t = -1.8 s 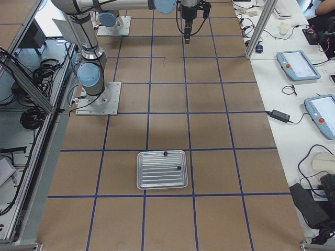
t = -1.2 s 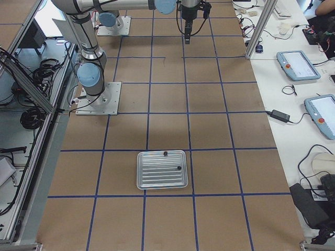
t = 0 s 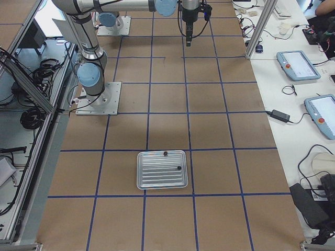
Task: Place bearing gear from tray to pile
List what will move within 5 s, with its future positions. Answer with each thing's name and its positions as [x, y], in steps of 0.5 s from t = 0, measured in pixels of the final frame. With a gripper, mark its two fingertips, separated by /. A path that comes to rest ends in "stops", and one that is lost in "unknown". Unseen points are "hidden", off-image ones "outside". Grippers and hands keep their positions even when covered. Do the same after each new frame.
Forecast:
small dark bearing gear: [165, 153] [165, 153] [165, 153] [165, 153] [165, 153] [165, 153] hidden hidden [170, 146] [181, 107] [182, 79]
robot's right gripper: [189, 36]/[188, 46] [186, 61]/[191, 72] [173, 109]/[184, 122] [162, 141]/[176, 150] [160, 149]/[174, 156] [160, 151]/[172, 156] [164, 153]/[169, 156] [165, 155]/[167, 156] [168, 145]/[170, 146] [180, 106]/[182, 107] [183, 69]/[184, 70]

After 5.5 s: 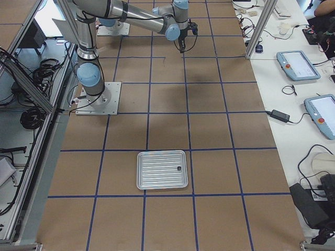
robot's left gripper: outside outside outside outside outside [177, 7]/[180, 14] [179, 33]/[184, 41] [179, 46]/[183, 54] [176, 49]/[179, 58] [177, 51]/[180, 57] [179, 54]/[179, 55]
robot's right gripper: [181, 52]/[182, 53] [180, 52]/[180, 53] [178, 54]/[179, 56] [180, 52]/[183, 57] [185, 56]/[190, 64] [189, 77]/[194, 88] [184, 113]/[190, 127] [177, 146]/[184, 161] [177, 157]/[184, 171] [177, 159]/[181, 173] [177, 160]/[180, 173]

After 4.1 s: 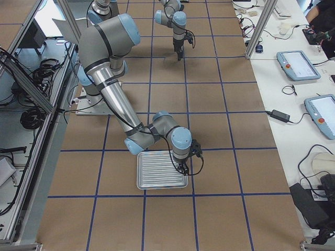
small dark bearing gear: [179, 56] [180, 53] [180, 50] [183, 34] [185, 17] hidden hidden hidden hidden hidden hidden
small black bearing gear: [179, 168] [179, 168] [179, 168] [180, 168] [182, 151] [185, 111] [186, 83] [184, 68] [182, 52] [180, 51] [178, 55]
robot's left gripper: [176, 50]/[179, 58] [178, 52]/[179, 57] [179, 52]/[180, 53] [184, 32]/[184, 33] [183, 7]/[183, 8] [174, 2]/[174, 3] [171, 7]/[171, 8] [175, 3]/[175, 7] [180, 0]/[182, 5] [183, 7]/[185, 13] [183, 11]/[186, 17]
robot's right gripper: [177, 158]/[183, 172] [177, 159]/[181, 173] [178, 161]/[180, 172] [179, 165]/[180, 169] [179, 154]/[180, 158] [184, 113]/[185, 116] [187, 68]/[187, 71] [185, 45]/[185, 47] [182, 45]/[182, 47] [179, 50]/[179, 53] [178, 52]/[179, 55]

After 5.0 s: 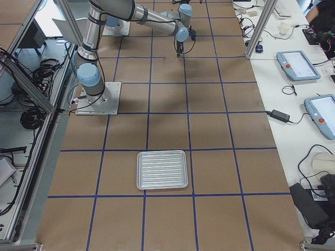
robot's left gripper: [183, 11]/[186, 17] [182, 16]/[184, 23] [180, 29]/[182, 36] [177, 45]/[179, 52] [178, 49]/[180, 56] [178, 50]/[179, 57] [178, 53]/[179, 56] [182, 36]/[183, 39] [179, 9]/[179, 11] [174, 6]/[173, 8] [173, 9]/[173, 11]
robot's right gripper: [178, 52]/[178, 55] [182, 43]/[183, 51] [183, 36]/[183, 46] [181, 33]/[180, 43] [181, 30]/[179, 40] [182, 31]/[180, 41] [185, 31]/[184, 41] [187, 30]/[186, 41] [188, 29]/[187, 40] [186, 28]/[185, 38] [184, 29]/[183, 39]

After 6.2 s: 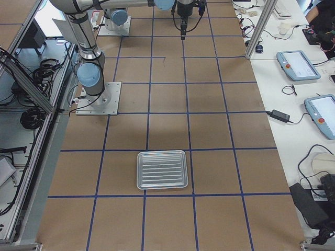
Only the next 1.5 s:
robot's left gripper: [174, 5]/[173, 10] outside/[180, 1] outside outside

